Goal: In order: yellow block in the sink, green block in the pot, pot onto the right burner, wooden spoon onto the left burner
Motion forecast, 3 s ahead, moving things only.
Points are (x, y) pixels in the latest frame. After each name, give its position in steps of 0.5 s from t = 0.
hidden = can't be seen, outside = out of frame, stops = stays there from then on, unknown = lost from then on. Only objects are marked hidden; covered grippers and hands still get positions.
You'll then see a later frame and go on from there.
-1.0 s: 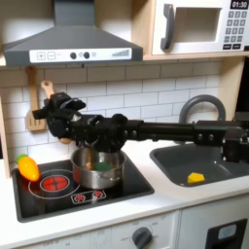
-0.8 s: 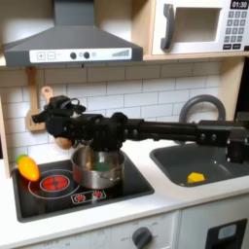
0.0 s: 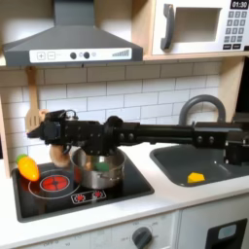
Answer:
wooden spoon: (54, 139) (53, 149) (59, 168) (59, 171) (57, 179) (55, 188) (55, 188)
gripper: (52, 130) (49, 141) (57, 157) (58, 162) (52, 164) (54, 156) (60, 123)

